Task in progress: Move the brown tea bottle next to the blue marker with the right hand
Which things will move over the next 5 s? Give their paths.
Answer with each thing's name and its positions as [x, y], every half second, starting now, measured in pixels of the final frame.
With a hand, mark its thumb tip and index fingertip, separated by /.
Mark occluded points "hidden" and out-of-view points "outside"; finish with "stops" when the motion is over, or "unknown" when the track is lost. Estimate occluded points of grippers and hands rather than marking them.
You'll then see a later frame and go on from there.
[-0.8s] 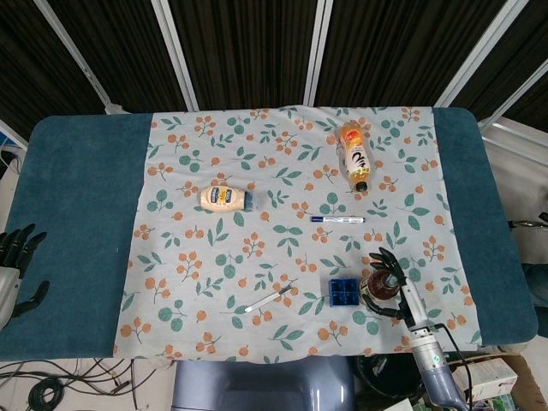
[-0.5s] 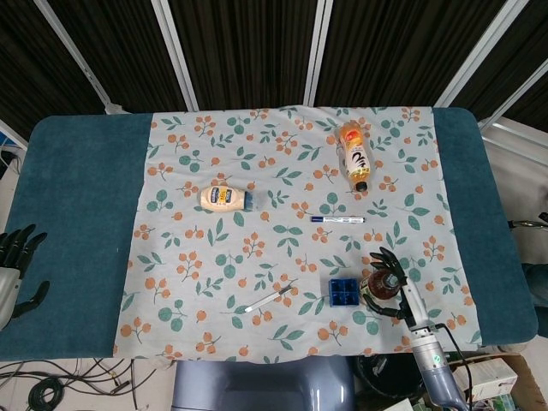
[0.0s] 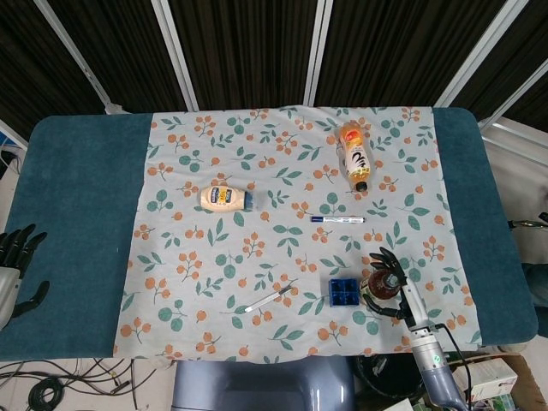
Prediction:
brown tea bottle: [379, 286] [379, 286] [378, 282] [380, 242] [386, 221] [385, 225] [385, 232] [375, 231] [381, 224] stops
right robot hand: [363, 295]/[370, 264] [366, 291]/[366, 271] [365, 285]/[362, 270] [367, 245]/[362, 230] [383, 221]/[360, 212] [381, 229]/[359, 215] [377, 244]/[364, 217] [360, 244]/[353, 214] [371, 230]/[354, 213] [373, 230]/[360, 216] [364, 230]/[361, 211]

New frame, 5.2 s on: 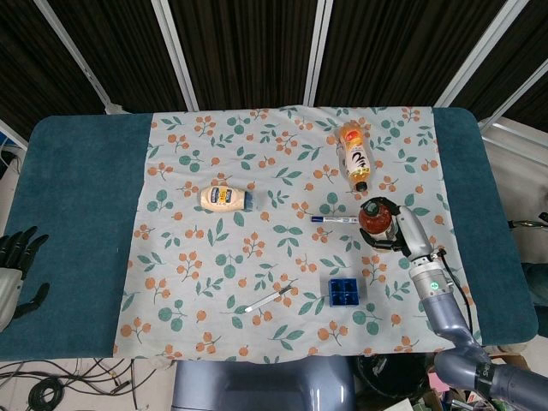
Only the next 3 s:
brown tea bottle: [378, 225] [371, 227] [359, 244] [359, 245] [365, 253] stops
right robot hand: [360, 229]/[360, 208] [356, 227]/[357, 207] [346, 241]/[346, 223] [346, 248]/[350, 225] [356, 259]/[369, 225] [388, 263]/[404, 223] [452, 299]/[472, 245]

